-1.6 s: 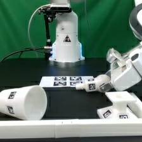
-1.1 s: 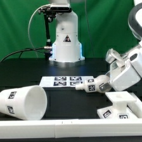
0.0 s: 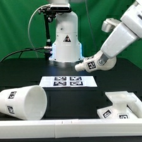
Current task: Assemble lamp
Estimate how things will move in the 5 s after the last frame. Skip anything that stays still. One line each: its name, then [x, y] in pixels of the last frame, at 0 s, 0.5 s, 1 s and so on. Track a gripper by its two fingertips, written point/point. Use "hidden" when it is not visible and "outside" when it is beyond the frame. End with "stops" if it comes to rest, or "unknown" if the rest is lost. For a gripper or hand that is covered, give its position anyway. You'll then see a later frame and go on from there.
white lamp bulb: [98, 63] [101, 61] [104, 60] [107, 58] [107, 52] [112, 53] [119, 58] [119, 57] [118, 56] [117, 55] [120, 65]
gripper: [101, 63]/[106, 59] [98, 63]/[104, 60] [112, 54]/[125, 51] [102, 54]/[116, 53] [101, 43]/[122, 40] [98, 46]/[119, 45] [110, 53]/[132, 51] [106, 53]/[128, 50] [105, 50]/[130, 47] [105, 50]/[129, 47] [107, 59]/[132, 57]

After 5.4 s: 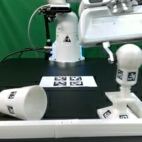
white lamp bulb: [128, 68] [130, 68] [127, 69] [124, 70] [122, 72] [119, 76] [117, 78] [117, 78] [116, 78] [114, 78] [113, 78]
white lamp base: [119, 109] [119, 109] [119, 109] [119, 109] [117, 109] [115, 109] [114, 109] [114, 109] [113, 109] [112, 109] [111, 109]
gripper: [116, 62]/[141, 59] [118, 63]/outside [117, 62]/[140, 59] [114, 62]/[138, 60] [106, 69]/[130, 67] [106, 72]/[130, 71] [105, 75]/[135, 71] [100, 75]/[130, 71] [103, 71]/[127, 68] [103, 70]/[127, 70] [110, 70]/[125, 73]

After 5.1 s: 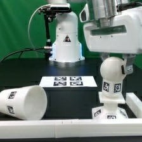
white lamp bulb: [113, 79] [114, 79] [114, 79] [114, 79] [114, 79] [114, 79] [118, 80] [121, 80] [122, 80] stops
white lamp base: [110, 109] [112, 110] [112, 110] [112, 110] [112, 110] [113, 110] [117, 110] [120, 110] stops
gripper: [111, 70]/[125, 73] [114, 70]/[123, 74] [99, 72]/[123, 75] [98, 73]/[129, 73] [99, 78]/[130, 76] [102, 77]/[128, 77] [105, 77]/[126, 78] [115, 76]/[126, 80] [112, 75]/[137, 77] [108, 77]/[138, 76] [109, 77]/[138, 75]

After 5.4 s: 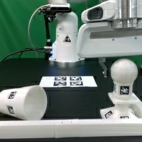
gripper: [110, 76]/[137, 76] [112, 75]/[133, 77] [119, 74]/[130, 78] [114, 74]/[137, 77] [112, 75]/outside [110, 76]/[138, 74] [111, 77]/[135, 76] [109, 76]/[135, 77] [113, 76]/[134, 79] [118, 75]/[132, 80] [126, 75]/[125, 80]

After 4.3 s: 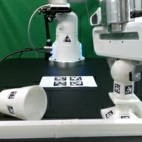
white lamp bulb: [124, 81] [125, 81] [125, 80] [123, 80] [121, 80] stops
white lamp base: [122, 110] [122, 110] [121, 108] [120, 109] [118, 110] stops
gripper: [116, 76]/[133, 79] [123, 75]/[127, 81] [128, 74]/[125, 80] [128, 74]/[125, 80] [128, 64]/[127, 69] [99, 61]/[97, 63] [91, 63]/[89, 65] [64, 66]/[54, 65] [53, 67]/[41, 66] [31, 48]/[15, 37] [33, 47]/[17, 35]

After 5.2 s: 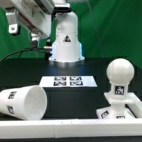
gripper: [33, 47]/[18, 35] [34, 66]/[31, 63] [30, 67]/[31, 63] [22, 55]/[15, 45] [24, 59]/[15, 51] [27, 65]/[14, 59] [27, 60]/[13, 52] [32, 46]/[18, 33] [29, 66]/[15, 61] [39, 67]/[28, 74] [32, 72]/[20, 79]

